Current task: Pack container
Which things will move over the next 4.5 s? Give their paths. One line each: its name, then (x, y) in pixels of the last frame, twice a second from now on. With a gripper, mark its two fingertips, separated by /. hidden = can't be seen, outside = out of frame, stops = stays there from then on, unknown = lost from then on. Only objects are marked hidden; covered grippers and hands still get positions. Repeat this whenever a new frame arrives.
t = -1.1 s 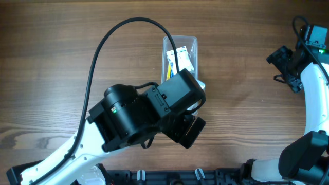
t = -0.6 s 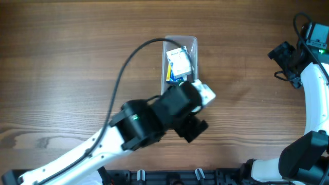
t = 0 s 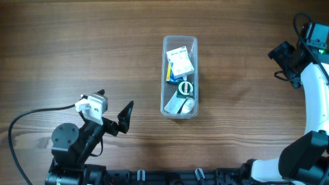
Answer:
robot's left gripper: (105, 91)/(132, 102) (99, 94)/(126, 103) (96, 97)/(123, 102) stops
robot's right gripper: (275, 56)/(293, 77) (275, 56)/(293, 76) (275, 56)/(293, 76) (275, 56)/(293, 76) (279, 52)/(297, 74) (278, 85)/(299, 104) (249, 87)/(272, 90) (235, 94)/(262, 91) (230, 97)/(257, 93) (230, 97)/(257, 93)

